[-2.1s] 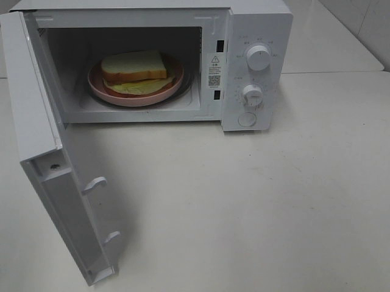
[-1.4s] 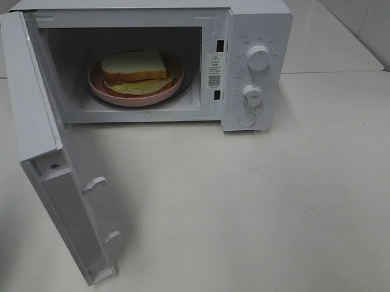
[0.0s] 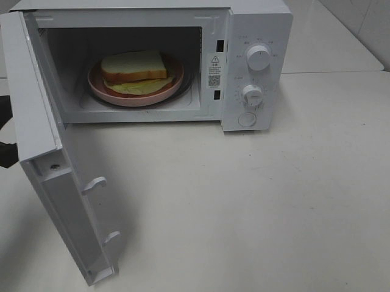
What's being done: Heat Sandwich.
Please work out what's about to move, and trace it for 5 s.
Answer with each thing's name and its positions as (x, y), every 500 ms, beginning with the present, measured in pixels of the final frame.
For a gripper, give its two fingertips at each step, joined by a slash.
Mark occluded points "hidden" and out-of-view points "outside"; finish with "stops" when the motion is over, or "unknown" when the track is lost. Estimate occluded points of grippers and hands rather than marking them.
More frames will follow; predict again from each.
white microwave door: (52, 137) (82, 121) (112, 105) (123, 89) (126, 80) (127, 75) stops
left gripper: (13, 100)/(16, 103) (58, 95)/(61, 98) (102, 89)/(106, 92) (146, 76)/(150, 78) (176, 63)/(180, 65) (196, 55)/(201, 57) (204, 56)/(209, 58) (201, 59)/(206, 61) (203, 89)/(211, 92) (177, 116)/(185, 120) (106, 127)/(107, 135)

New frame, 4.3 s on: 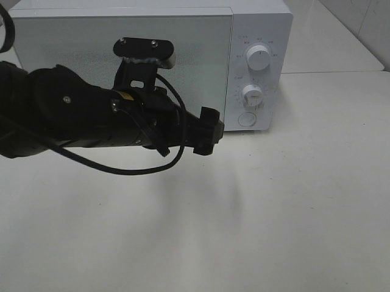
left gripper: (206, 111)/(216, 114) (135, 122)/(138, 129) (63, 134)/(60, 143) outside outside outside outside outside outside outside outside

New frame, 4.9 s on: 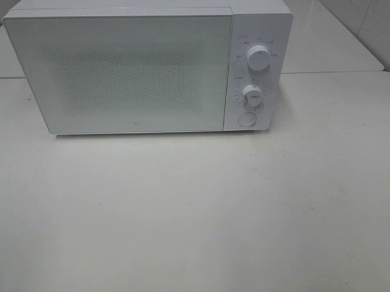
right gripper: outside outside outside outside outside outside (383, 79)/(385, 67) (372, 71)/(377, 59) (352, 83)/(360, 76) (315, 98)/(326, 98) (270, 97)/(290, 100)

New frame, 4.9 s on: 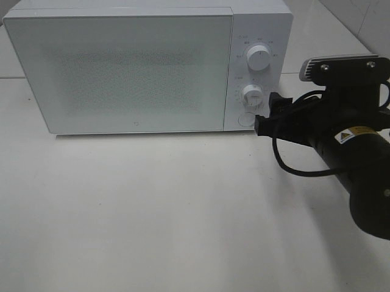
right gripper: (273, 97)/(292, 101) (256, 96)/(280, 99) (238, 95)/(268, 96) (235, 95)/(267, 96) (243, 96)/(262, 97) (245, 96)/(261, 97) (246, 94)/(260, 99) (247, 91)/(258, 103) (251, 89)/(255, 104) (252, 89)/(253, 105) (249, 82)/(250, 113)

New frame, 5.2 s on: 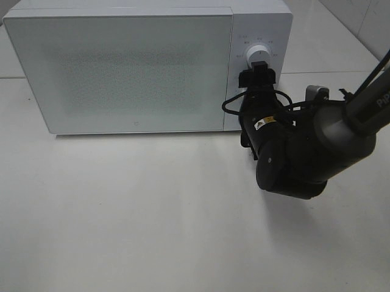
right gripper: (246, 77)/(248, 119) (248, 78)/(250, 124) (227, 105)/(248, 145) (215, 152)/(232, 146) (229, 210)/(240, 215) (286, 233)/(297, 248) (353, 246)/(365, 266) outside outside outside outside

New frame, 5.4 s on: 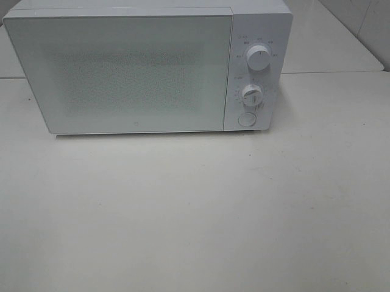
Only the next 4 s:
right gripper: outside outside outside (363, 82)/(365, 69) (335, 96)/(338, 84) (305, 113)/(309, 105) (275, 127)/(280, 120) (254, 142)/(259, 137) (251, 138)/(257, 135)

